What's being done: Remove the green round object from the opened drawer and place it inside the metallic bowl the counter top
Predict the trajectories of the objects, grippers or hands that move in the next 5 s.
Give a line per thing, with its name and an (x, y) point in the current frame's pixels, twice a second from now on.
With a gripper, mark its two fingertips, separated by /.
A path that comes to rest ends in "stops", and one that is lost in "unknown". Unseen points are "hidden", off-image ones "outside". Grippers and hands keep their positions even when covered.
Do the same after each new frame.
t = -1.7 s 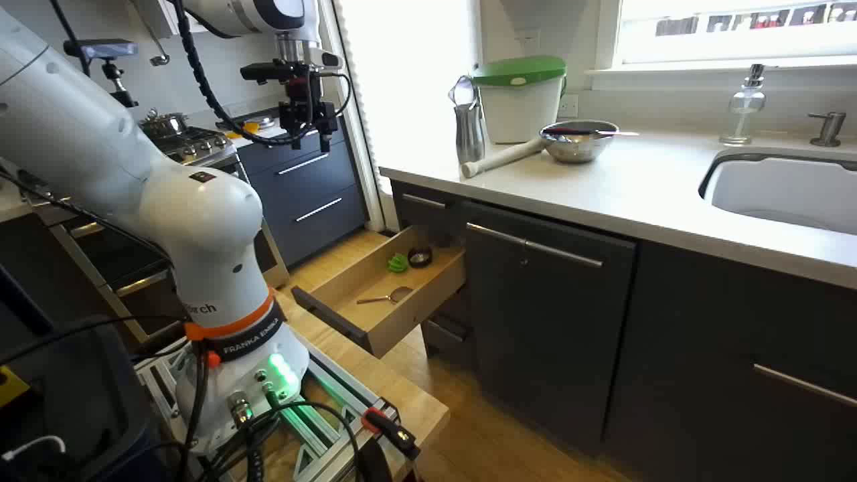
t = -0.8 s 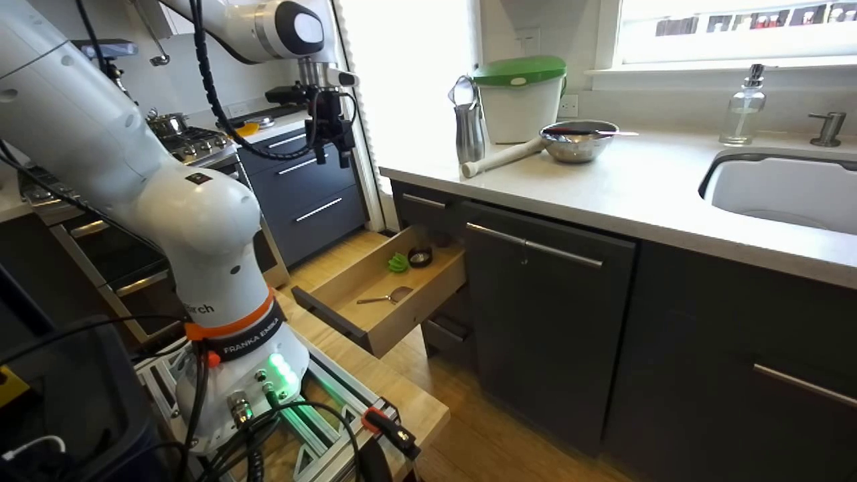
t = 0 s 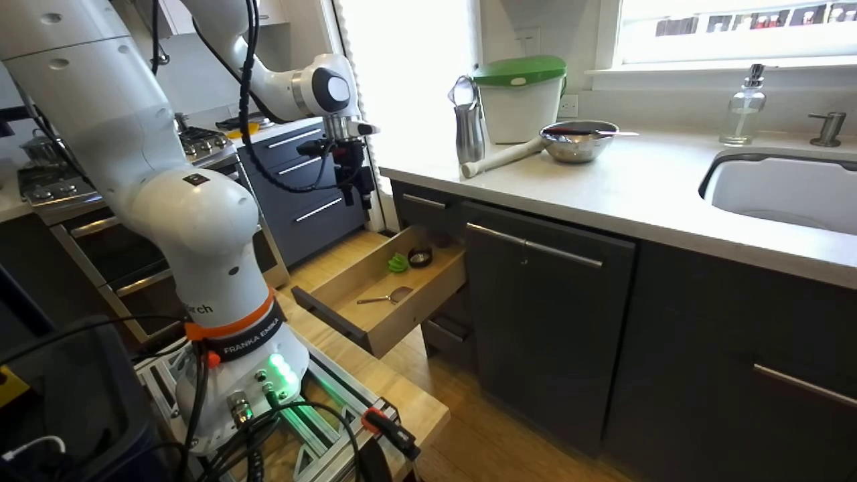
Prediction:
green round toy: (398, 264) (398, 264) (398, 264) (398, 264) (398, 264) (398, 264) (398, 264) (398, 264) (398, 264) (397, 259) (392, 238)
gripper: (368, 208)/(352, 205) (388, 211)/(375, 200) (400, 228)/(393, 210) (405, 218)/(401, 200) (387, 259)/(395, 244) (373, 275)/(382, 260) (378, 263)/(385, 243) (387, 267)/(393, 248) (392, 267)/(397, 250) (392, 268)/(396, 255) (384, 264)/(387, 250)

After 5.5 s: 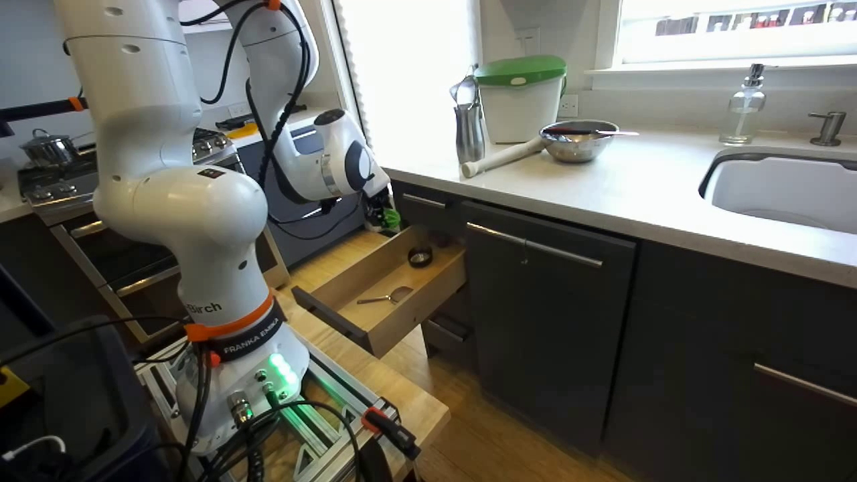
green round toy: (388, 218) (423, 166) (437, 154) (465, 129) (494, 102) (531, 88) (572, 87) (582, 121) (579, 134) (577, 142) (577, 142)
gripper: (385, 225)/(388, 209) (432, 162)/(435, 142) (434, 163)/(437, 143) (488, 110)/(490, 85) (491, 113)/(495, 89) (529, 100)/(535, 77) (567, 100)/(576, 77) (573, 111)/(586, 88) (587, 91)/(603, 56) (579, 51)/(580, 14) (493, 13)/outside

